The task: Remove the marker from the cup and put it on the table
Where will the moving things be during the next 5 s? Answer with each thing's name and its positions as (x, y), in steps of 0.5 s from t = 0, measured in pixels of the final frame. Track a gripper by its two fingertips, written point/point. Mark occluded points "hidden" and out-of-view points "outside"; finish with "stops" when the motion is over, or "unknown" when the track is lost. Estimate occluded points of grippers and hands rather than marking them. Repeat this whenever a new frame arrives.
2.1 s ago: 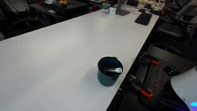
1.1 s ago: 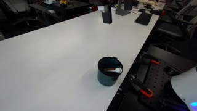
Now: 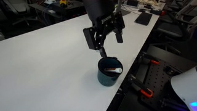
brown and white marker: (111, 70) (111, 70) (111, 70) (111, 70) (111, 70) (111, 70) hidden hidden hidden hidden (111, 65)
dark teal cup: (110, 71) (110, 71) (110, 71) (110, 71) (110, 71) (110, 71) (111, 69) (113, 68) stops
gripper: (119, 43)/(104, 56) (112, 49)/(100, 62) (111, 52)/(100, 65) (113, 55)/(102, 69) (114, 61)/(106, 73) (116, 65)/(109, 76) (116, 71)/(112, 77) (115, 72)/(115, 72) (114, 70)/(114, 71) (110, 63)/(110, 63) (117, 54)/(113, 58)

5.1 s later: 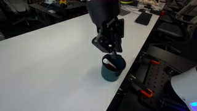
gripper: (118, 52)/(114, 58) (129, 39)/(119, 51) (118, 36)/(108, 47) (116, 39)/(107, 50) (114, 42)/(110, 56) (109, 39)/(113, 53) (101, 38)/(107, 52) (87, 50)/(96, 63) (82, 63)/(91, 78) (84, 59)/(93, 74) (86, 56)/(96, 72)

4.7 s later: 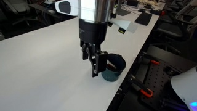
gripper: (85, 59)/(94, 74) (87, 52)/(97, 68) (89, 48)/(100, 64) (88, 49)/(100, 65) (92, 55)/(104, 70) (94, 55)/(104, 71) (99, 58)/(108, 72) (101, 61)/(108, 72) (101, 60)/(108, 72) (99, 59)/(108, 73) (99, 59)/(109, 73)

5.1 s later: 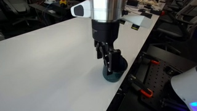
brown and white marker: hidden (113, 66) (114, 67) (114, 67) (114, 67) (114, 67) (113, 66) (113, 66) (111, 64) (107, 63) (106, 65)
dark teal cup: (115, 68) (115, 68) (115, 68) (115, 68) (115, 68) (115, 68) (114, 68) (114, 68) (113, 67) (108, 66) (108, 67)
gripper: (99, 58)/(108, 72) (102, 57)/(111, 71) (113, 59)/(121, 71) (114, 58)/(122, 69) (114, 59)/(121, 70) (114, 61)/(120, 70) (112, 60)/(117, 67) (110, 59)/(115, 66) (109, 60)/(112, 65) (103, 61)/(105, 64) (103, 63)/(105, 65)

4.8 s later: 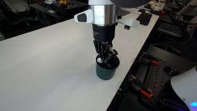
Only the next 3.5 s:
brown and white marker: (106, 64) (108, 66) (115, 51) (122, 35) (125, 25) (112, 34) (104, 44) (101, 51)
dark teal cup: (107, 66) (110, 67) (111, 68) (113, 68) stops
gripper: (102, 62)/(105, 65) (105, 64)/(107, 67) (111, 56)/(114, 58) (120, 33)/(122, 34) (123, 21)/(124, 22) (109, 32)/(109, 33) (101, 41)/(102, 42) (100, 44)/(101, 46)

